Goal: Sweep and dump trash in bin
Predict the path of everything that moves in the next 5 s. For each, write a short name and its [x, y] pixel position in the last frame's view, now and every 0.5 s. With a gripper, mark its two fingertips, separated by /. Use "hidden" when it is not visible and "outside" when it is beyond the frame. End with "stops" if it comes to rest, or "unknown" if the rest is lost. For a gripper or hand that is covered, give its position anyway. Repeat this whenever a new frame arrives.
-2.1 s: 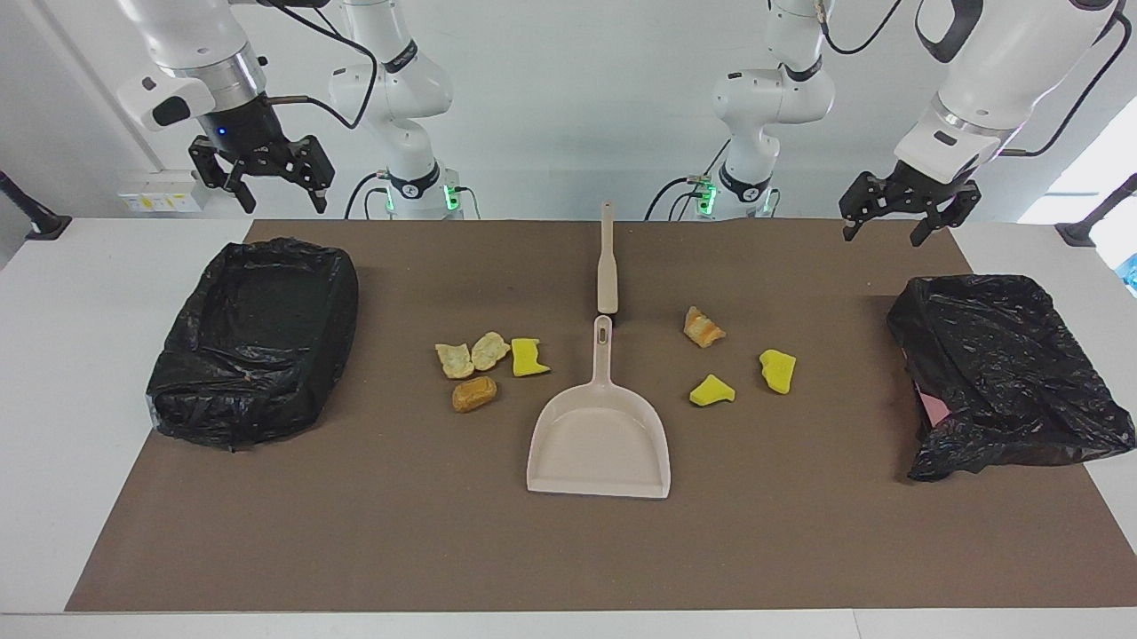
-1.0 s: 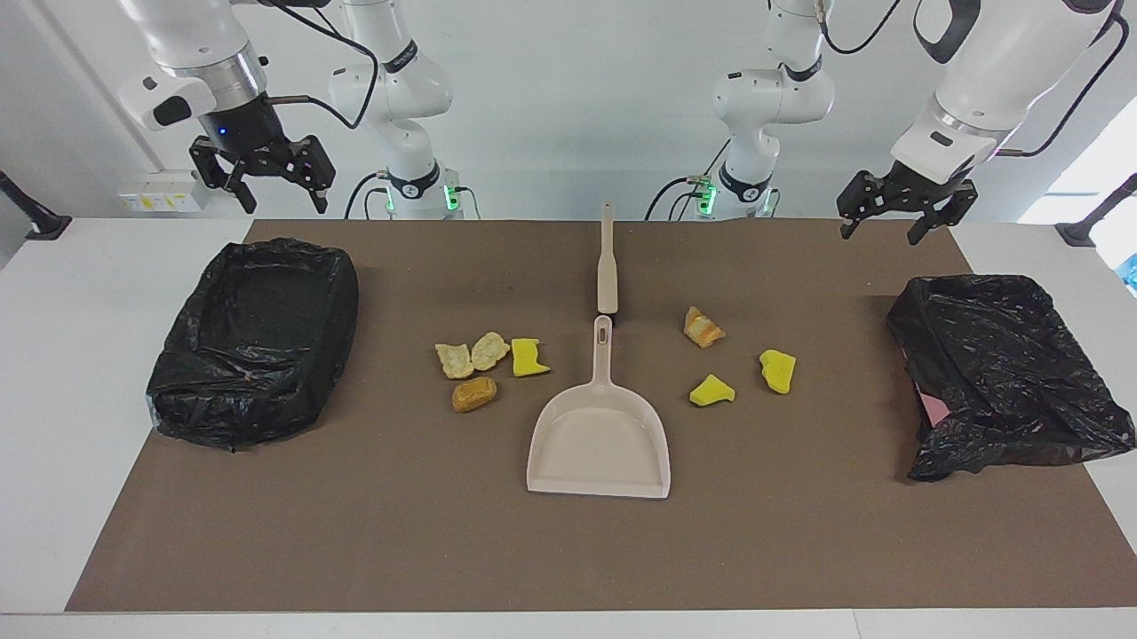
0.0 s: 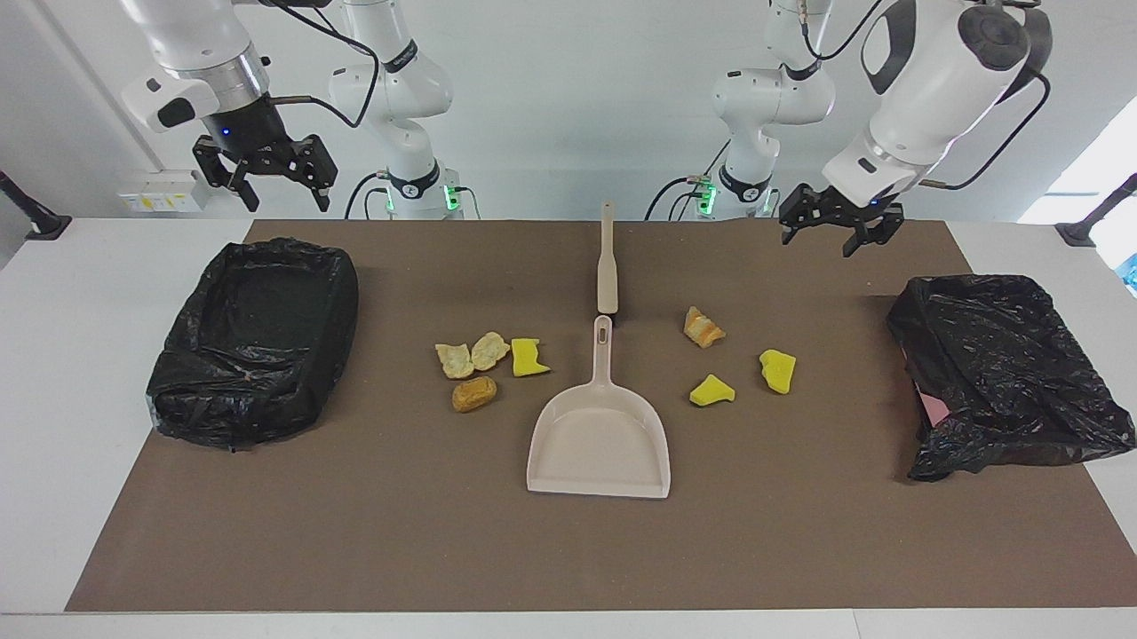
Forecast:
beige hand brush: [608, 266] [608, 266] [608, 266] [608, 266] [608, 266] [608, 268] [621, 281] [675, 304] [759, 334] [837, 350] [829, 356]
robot's left gripper: [746, 248]/[801, 260] [676, 240]/[727, 250] [624, 239]/[671, 246] [590, 235]/[632, 240] [591, 235]/[632, 238] [602, 241]/[620, 242] [613, 247]/[625, 248] [655, 263]/[668, 262] [742, 291]/[754, 289] [826, 304]/[839, 305] [804, 315]/[816, 317]
robot's right gripper: [258, 207]/[323, 208] [266, 209]/[331, 209] [266, 210]/[331, 208] [265, 210]/[331, 209] [266, 210]/[331, 209] [266, 210]/[331, 209] [266, 210]/[332, 209] [310, 222]/[375, 219] [444, 295]/[504, 294] [546, 344]/[599, 346] [579, 356]/[628, 356]

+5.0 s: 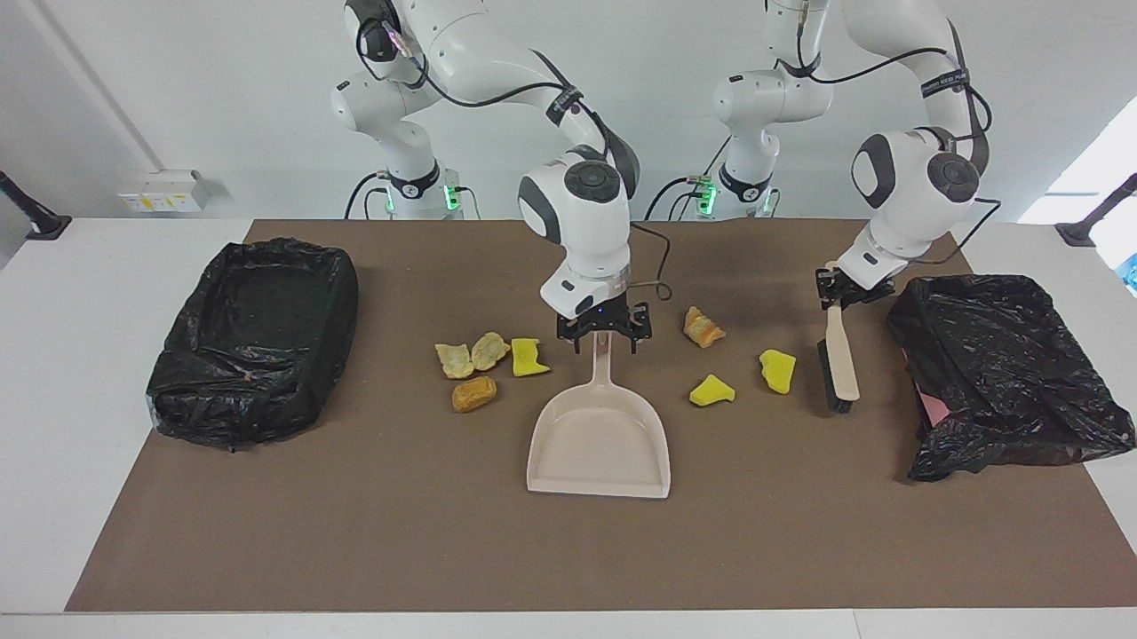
beige dustpan: [600, 431] [609, 432] [629, 433] [622, 416] [584, 343] [597, 333] [609, 334] [614, 344] stops
beige hand brush: [839, 355] [773, 357] [751, 354] [769, 356] [777, 354] [771, 351] [743, 345] [661, 326] [685, 306] [712, 287] [706, 282]
yellow sponge chunk: [776, 369] [744, 367] [715, 361] [711, 360] [711, 360] [711, 360] [694, 353] [627, 325] [613, 321] stops
yellow sponge wedge: [712, 390] [707, 390] [693, 387] [691, 387] [691, 387] [691, 387] [679, 386] [632, 381] stops
croissant piece: [704, 328] [702, 327] [699, 325] [698, 325] [698, 325] [698, 325] [695, 323] [681, 314] stops
robot's left gripper: [808, 314]/[821, 316] [758, 312]/[770, 315] [750, 311]/[762, 315] [770, 313]/[782, 315] [765, 309]/[778, 310] [752, 307]/[765, 309] [712, 304]/[723, 309] [661, 283]/[672, 288] [677, 257]/[689, 257] [687, 241]/[697, 237] [670, 252]/[679, 248]
robot's right gripper: [580, 356]/[630, 355] [586, 356]/[615, 356] [590, 355]/[606, 350] [514, 333]/[527, 322] [497, 316]/[502, 301] [533, 314]/[537, 300] [538, 318]/[542, 305] stops

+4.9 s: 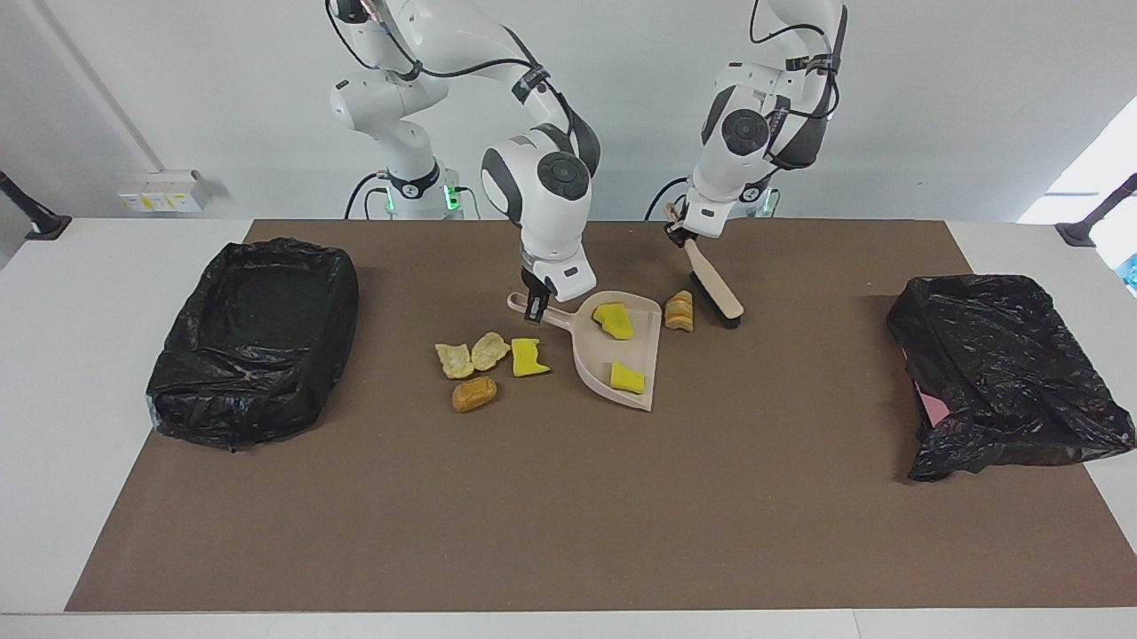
beige dustpan: [613, 344] [613, 344] [612, 344] [611, 344] [497, 313] [357, 285] [258, 265] [239, 265] [242, 268] [220, 256] [202, 248]
beige hand brush: [711, 279] [691, 294] [674, 307] [658, 319] [656, 304] [630, 282] [615, 274] stops
yellow sponge chunk: [611, 319] [611, 319] [607, 319] [603, 319] [496, 287] [362, 258] [266, 239] [255, 245] [264, 252] [247, 241] [235, 236]
yellow sponge wedge: [625, 376] [625, 376] [624, 379] [622, 381] [494, 358] [349, 330] [254, 308] [253, 309] [270, 312] stops
croissant piece: [679, 312] [674, 317] [648, 330] [619, 346] [502, 321] [366, 292] [275, 273] [276, 280] [302, 290] [298, 297] [297, 298]
robot's left gripper: [679, 246]/[689, 242] [650, 268]/[661, 266] [628, 273]/[639, 273] [656, 284]/[667, 283] [657, 270]/[668, 269] [609, 244]/[620, 243] [600, 248]/[626, 245] [635, 283]/[677, 276] [709, 309]/[756, 306] [781, 304]/[835, 306] [838, 270]/[896, 274]
robot's right gripper: [534, 323]/[538, 310] [533, 323]/[537, 310] [534, 323]/[538, 310] [527, 322]/[532, 308] [422, 283]/[431, 269] [265, 249]/[277, 235] [132, 217]/[144, 203] [127, 231]/[135, 216] [134, 236]/[139, 219] [122, 220]/[126, 203] [120, 208]/[123, 191]

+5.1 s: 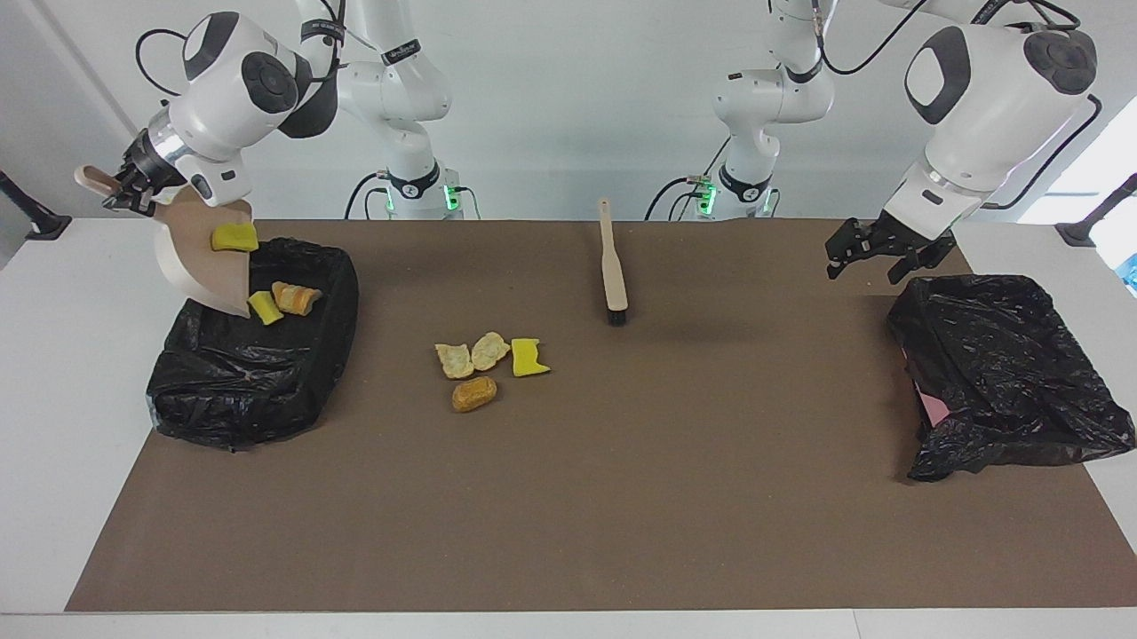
beige dustpan: [199, 247] [233, 253] [205, 248] [215, 236] [351, 276] [450, 313] [543, 375] [631, 418] [634, 437] stops
yellow sponge chunk: [233, 236] [273, 251] [259, 272] stops
yellow sponge wedge: [265, 307] [294, 307] stops
robot's left gripper: [841, 267]/[899, 272] [848, 264]/[908, 267] [853, 257]/[914, 260] [853, 256]/[914, 259] [857, 256]/[918, 258] [858, 256]/[918, 258] [856, 256]/[917, 258] [853, 256]/[914, 258] [850, 256]/[912, 259] [825, 268]/[887, 274] [783, 310]/[843, 319]
robot's right gripper: [132, 211]/[135, 195] [171, 209]/[174, 192] [135, 192]/[139, 176] [161, 166]/[171, 154] [277, 208]/[291, 199] [402, 228]/[419, 223] [535, 294]/[553, 292] [618, 336]/[635, 334] [615, 354]/[632, 353] [608, 350]/[640, 348] [583, 300]/[632, 295]

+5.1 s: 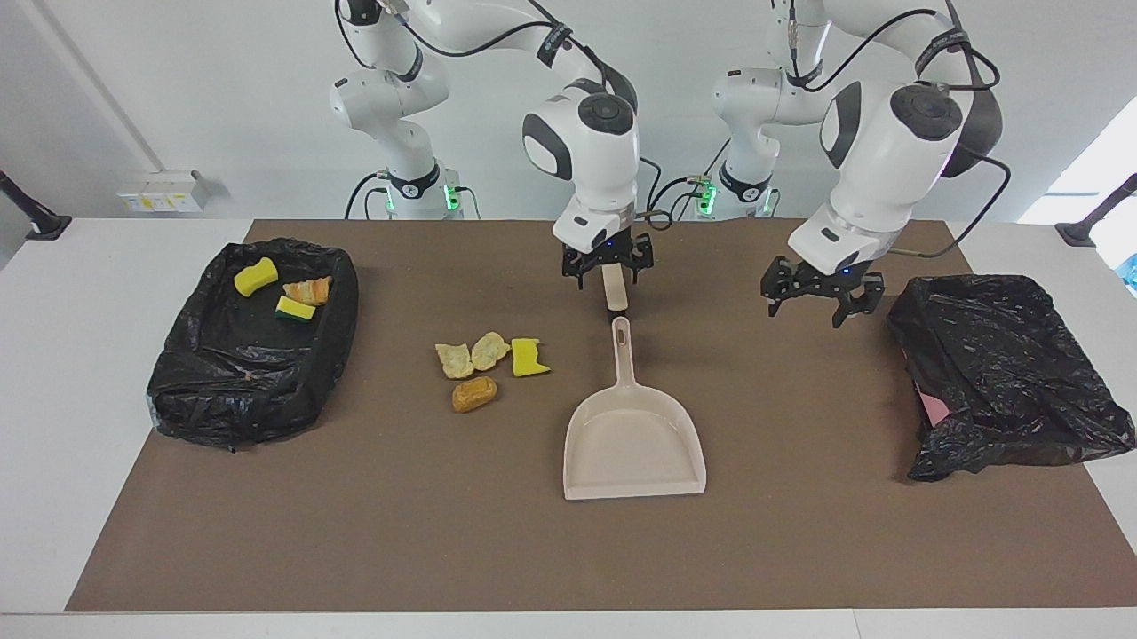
beige dustpan: [633, 437] [633, 437] [633, 437] [633, 437] [636, 440] [668, 439] [714, 430] [716, 404] [748, 384] [740, 370] [696, 362]
beige hand brush: [613, 270] [613, 270] [613, 270] [614, 268] [616, 266] [616, 270] [615, 275] [605, 276] [614, 272] [594, 283] [494, 313]
robot's left gripper: [768, 317]/[827, 327] [678, 350]/[733, 355] [620, 363]/[670, 365] [607, 366]/[644, 367] [617, 366]/[633, 366] [660, 364]/[677, 365] [731, 349]/[750, 355] [762, 337]/[777, 348] [813, 334]/[824, 347] [821, 339]/[829, 354] [767, 343]/[771, 358]
robot's right gripper: [583, 283]/[632, 278] [595, 216]/[637, 206] [588, 229]/[627, 219] [596, 236]/[623, 230] [603, 237]/[614, 234] [599, 235]/[603, 234] [595, 238]/[601, 236] [586, 239]/[609, 233] [594, 238]/[605, 235] [580, 244]/[592, 242] [480, 265]/[494, 266]

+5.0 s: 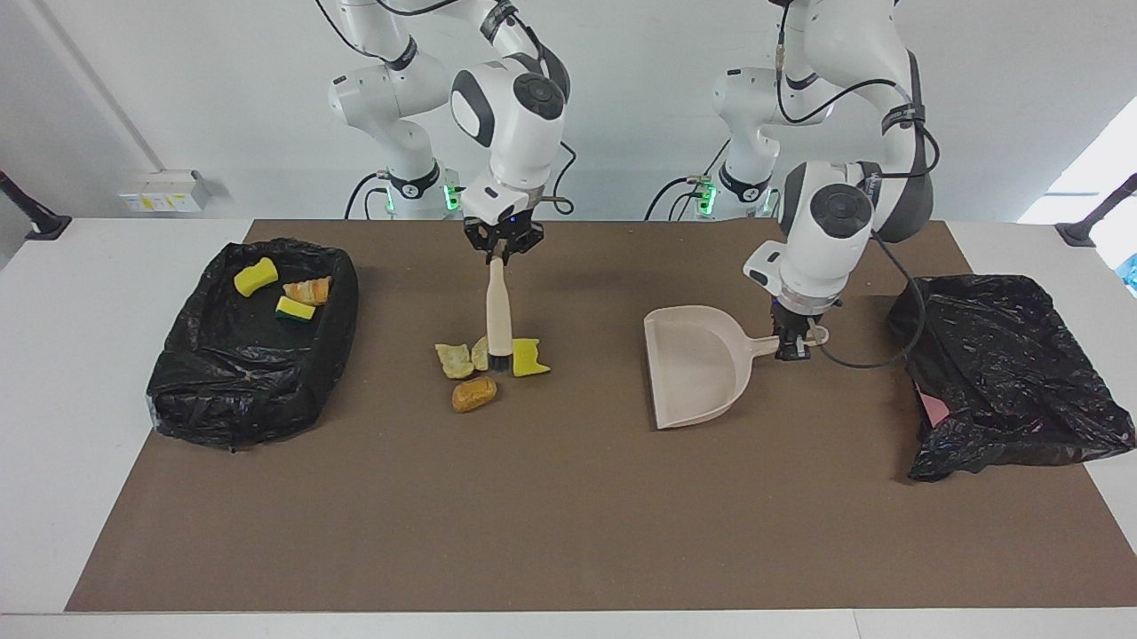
beige dustpan: [702, 362] [645, 359] [613, 351] [613, 351] [613, 351] [607, 351] [607, 352] [614, 361] [654, 367] [741, 361] [840, 339]
beige hand brush: [499, 311] [447, 339] [435, 360] [445, 356] [509, 346] [555, 345] [561, 344] [522, 342] [525, 301] [563, 278] [580, 273]
notched yellow sponge piece: [528, 357] [528, 357] [528, 357] [532, 354] [564, 336] [603, 329] [611, 329] [623, 338] [668, 343] [751, 335] [848, 315]
pale chip: [455, 360] [455, 360] [455, 360] [464, 358] [525, 341] [571, 347] [580, 349] [592, 358] [634, 363] [720, 356] [819, 334]
pale chip: [490, 350] [490, 350] [490, 350] [496, 347] [541, 329] [574, 327] [580, 327] [589, 333] [630, 336] [709, 326] [803, 304]
brown bread roll: [474, 394] [474, 394] [475, 394] [483, 390] [541, 371] [589, 379] [599, 381] [622, 388] [668, 397] [757, 395] [860, 375]
robot's left gripper: [775, 344]/[779, 358] [700, 329]/[706, 343] [677, 320]/[683, 332] [678, 320]/[684, 332] [678, 319]/[684, 331] [673, 323]/[679, 334] [669, 329]/[675, 341] [680, 337]/[687, 349] [728, 345]/[735, 358] [815, 339]/[824, 354] [916, 323]/[927, 338]
robot's right gripper: [489, 262]/[503, 263] [421, 292]/[435, 292] [413, 308]/[427, 306] [415, 305]/[428, 303] [491, 296]/[504, 295] [541, 294]/[554, 292] [564, 292]/[577, 289] [501, 288]/[515, 286] [513, 248]/[526, 247] [565, 222]/[577, 222] [579, 237]/[591, 237]

